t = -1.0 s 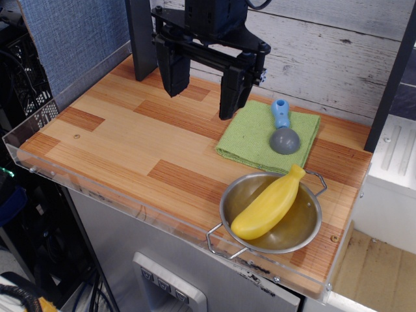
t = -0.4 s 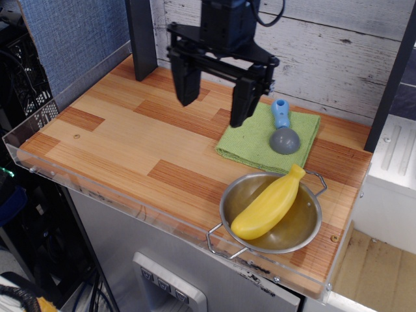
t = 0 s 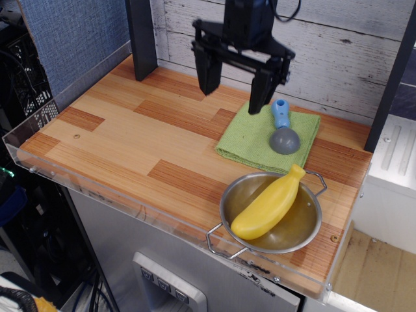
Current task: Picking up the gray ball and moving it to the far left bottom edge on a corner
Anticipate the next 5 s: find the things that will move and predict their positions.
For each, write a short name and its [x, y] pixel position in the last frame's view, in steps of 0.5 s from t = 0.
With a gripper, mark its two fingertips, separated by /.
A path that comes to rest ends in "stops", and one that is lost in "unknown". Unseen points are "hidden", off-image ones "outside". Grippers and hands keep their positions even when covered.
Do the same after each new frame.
gray ball scoop with blue handle: [283, 129] [283, 129] [283, 129] [283, 129] [283, 129] [279, 120] [273, 77] [167, 76] [63, 102] [66, 112] [70, 123]
black robot gripper: [207, 94]/[254, 114] [221, 113]/[265, 131] [239, 126]/[285, 142] [247, 132]/[293, 147] [259, 138]/[304, 153] [262, 133]/[296, 143] [252, 92]/[292, 100] [142, 87]/[176, 98] [34, 116]/[57, 126] [40, 123]/[62, 134] [47, 129]/[67, 142]

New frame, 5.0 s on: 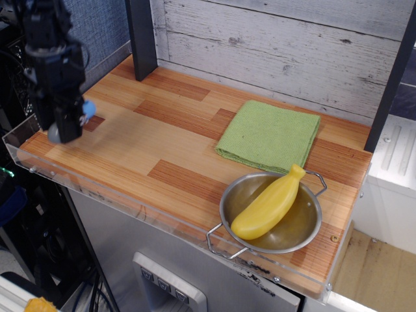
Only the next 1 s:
gray ball scoop with blue handle: [70, 123] [67, 132] [68, 131]
black robot gripper: [47, 129]/[67, 142] [36, 128]/[57, 142] [23, 108]/[48, 123]

